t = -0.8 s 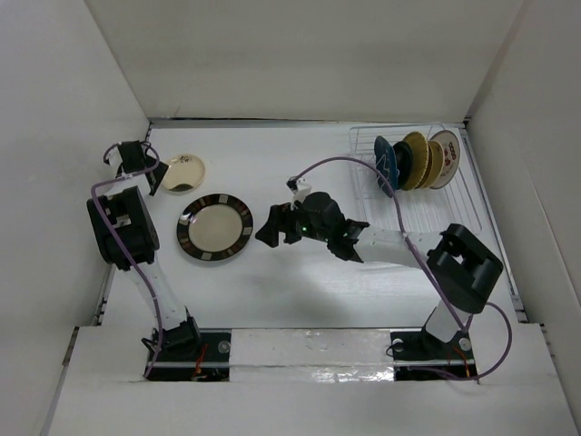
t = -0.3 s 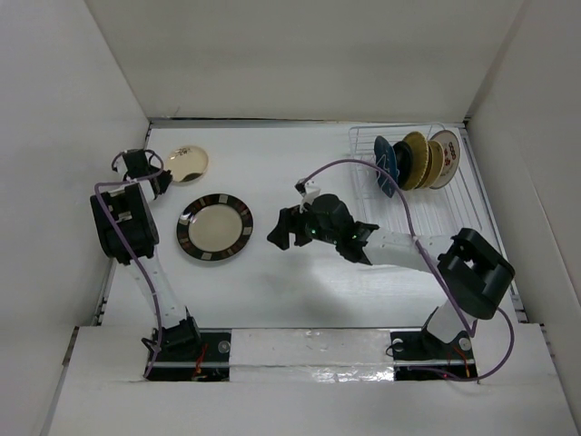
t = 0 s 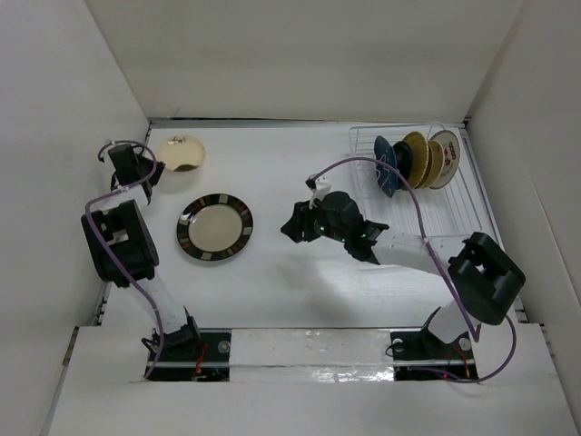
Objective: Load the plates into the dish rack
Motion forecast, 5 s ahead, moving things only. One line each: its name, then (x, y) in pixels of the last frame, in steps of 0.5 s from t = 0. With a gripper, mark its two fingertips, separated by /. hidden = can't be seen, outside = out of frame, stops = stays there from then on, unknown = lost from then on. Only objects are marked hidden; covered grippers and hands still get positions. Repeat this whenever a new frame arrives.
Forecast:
small cream plate with dark patch: (181, 154) (206, 172) (232, 191) (244, 203) (266, 194) (346, 135) hidden (372, 148) (372, 157) hidden (380, 166)
robot's left gripper: (162, 164)/(162, 164) (175, 156)/(175, 156) (204, 198)/(204, 198) (215, 211)/(215, 211) (221, 210)/(229, 209) (218, 208)/(232, 210) (223, 213)/(235, 216) (227, 216)/(239, 219) (226, 215)/(238, 218) (227, 215)/(238, 217) (222, 212)/(225, 212)
robot's right gripper: (282, 228)/(291, 225) (275, 215)/(295, 204) (265, 197)/(284, 186) (253, 199)/(263, 192) (262, 188)/(263, 187) (364, 119)/(367, 120) (388, 134)/(391, 133) (379, 137)/(381, 136) (377, 155)/(379, 154) (370, 154)/(389, 152) (301, 154)/(302, 153)

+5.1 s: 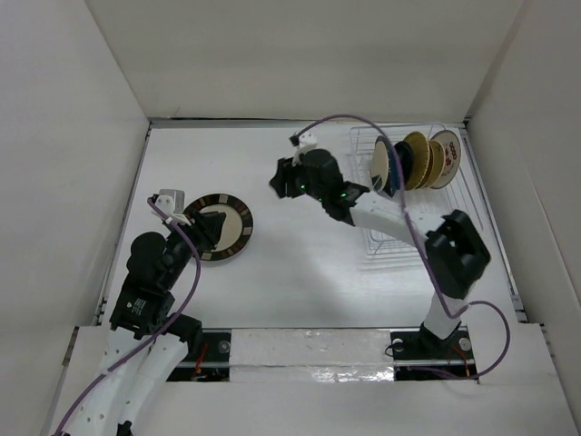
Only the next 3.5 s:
large plate with dark striped rim: (214, 227) (214, 227) (206, 233) (218, 217) (373, 88) (384, 115) (376, 146) (372, 158)
robot's right gripper: (272, 180)/(286, 176) (240, 215)/(257, 214) (233, 223)/(233, 223) (246, 201)/(247, 201) (397, 92)/(398, 92) (404, 106)/(406, 106) (393, 127)/(394, 126) (378, 147)/(386, 146)

